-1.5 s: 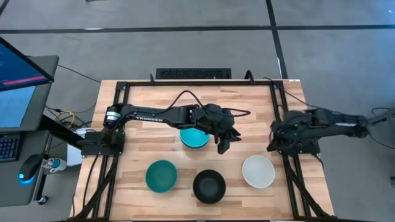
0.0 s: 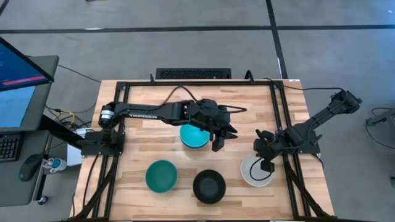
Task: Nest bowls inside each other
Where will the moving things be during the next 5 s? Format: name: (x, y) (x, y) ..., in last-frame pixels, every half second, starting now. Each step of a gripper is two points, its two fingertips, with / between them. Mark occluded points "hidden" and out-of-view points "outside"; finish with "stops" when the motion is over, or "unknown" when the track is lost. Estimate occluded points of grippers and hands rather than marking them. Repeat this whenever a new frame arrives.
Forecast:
white bowl: (257, 170) (248, 158) (239, 146) (222, 136) (204, 129) (201, 126) (198, 128) (196, 132) (195, 136) (194, 139) (193, 142)
turquoise bowl: (195, 133) (195, 133) (195, 133) (195, 133) (195, 133) (195, 133) (195, 134) (194, 136) (194, 139) (194, 141) (193, 144)
robot's left gripper: (237, 132)/(237, 136) (221, 126)/(221, 130) (214, 118)/(215, 122) (191, 117)/(191, 120) (181, 122)/(180, 126) (168, 111)/(168, 115) (162, 107)/(161, 111) (156, 115)/(154, 119) stops
robot's right gripper: (256, 156)/(256, 156) (245, 144)/(245, 144) (242, 134)/(242, 134) (227, 122)/(227, 122) (208, 118)/(208, 118) (208, 110)/(208, 110) (199, 112)/(199, 112) (199, 120)/(199, 120) (200, 122)/(200, 122) (197, 127)/(198, 124) (195, 128)/(196, 125)

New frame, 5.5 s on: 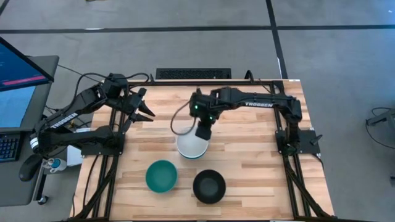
black bowl: (209, 187) (209, 187) (209, 187) (209, 187) (209, 187) (209, 187) (208, 189) (208, 187) (204, 171) (199, 153) (194, 138)
robot's left gripper: (155, 116)/(153, 120) (152, 127)/(149, 131) (153, 132)/(150, 136) (154, 136)/(150, 140) (153, 140)/(150, 144) (154, 139)/(150, 143) (154, 139)/(151, 143) (155, 138)/(151, 142) (156, 136)/(152, 140) (157, 133)/(155, 137) (159, 130)/(157, 134)
robot's right gripper: (199, 129)/(200, 126) (208, 157)/(207, 153) (212, 173)/(212, 169) (211, 173)/(211, 169) (209, 169)/(210, 166) (209, 169)/(210, 166) (209, 172)/(210, 169) (210, 173)/(211, 171) (210, 171)/(210, 170) (209, 148)/(210, 148) (205, 127)/(206, 127)

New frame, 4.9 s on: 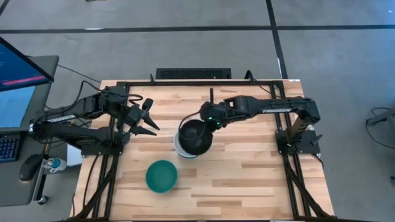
white bowl: (189, 142) (191, 143) (191, 143) (188, 149) stops
black bowl: (195, 138) (192, 141) (191, 141) (188, 148) stops
turquoise bowl: (189, 144) (191, 144) (191, 146) (188, 151) stops
robot's left gripper: (159, 130)/(157, 134) (160, 128)/(158, 132) (160, 127)/(158, 131) (160, 128)/(158, 132) (155, 136)/(153, 140) (155, 152)/(153, 156) (156, 150)/(154, 154) (156, 159)/(155, 163) (156, 157)/(156, 160) (157, 159)/(157, 163) (158, 162)/(158, 162)
robot's right gripper: (204, 126)/(204, 126) (201, 130)/(201, 130) (200, 129)/(200, 128) (195, 136)/(197, 134) (192, 134)/(193, 132) (193, 144)/(194, 141) (189, 145)/(190, 142) (183, 162)/(183, 158) stops

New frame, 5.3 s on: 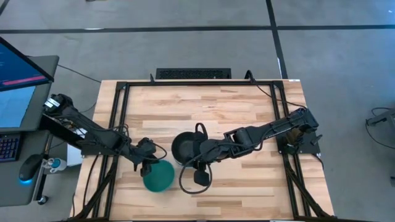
dark green bowl: (159, 176) (164, 166) (170, 156) (176, 146) (181, 144) (186, 143) (190, 143) (189, 147) (188, 151) stops
robot's left gripper: (159, 162)/(159, 162) (159, 158)/(159, 158) (163, 136)/(163, 136) (176, 129)/(176, 129) (179, 126)/(179, 126) (190, 130)/(190, 130) (187, 128)/(187, 128) (186, 134)/(186, 135) (188, 135)/(188, 138) (192, 130)/(193, 134) (179, 106)/(179, 110)
robot's right gripper: (183, 164)/(183, 160) (187, 165)/(187, 162) (191, 161)/(192, 157) (196, 161)/(196, 158) (203, 153)/(203, 150) (215, 151)/(215, 148) (216, 152)/(216, 149) (216, 152)/(216, 149) (215, 152)/(215, 149) (217, 151)/(217, 147) (241, 131)/(240, 128)

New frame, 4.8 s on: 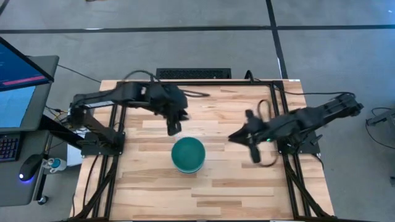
robot's left gripper: (187, 116)/(188, 120) (155, 100)/(155, 104) (150, 111)/(150, 114) (147, 118)/(147, 121) (150, 123)/(150, 126) (154, 124)/(154, 127) (154, 125)/(154, 128) (155, 126)/(155, 129) (156, 128)/(157, 130) (154, 145)/(152, 148) (156, 136)/(155, 140)
robot's right gripper: (228, 141)/(228, 138) (254, 125)/(254, 122) (255, 114)/(256, 111) (243, 128)/(243, 125) (243, 130)/(243, 128) (242, 134)/(241, 131) (241, 133)/(241, 131) (241, 135)/(240, 132) (240, 136)/(240, 134) stops

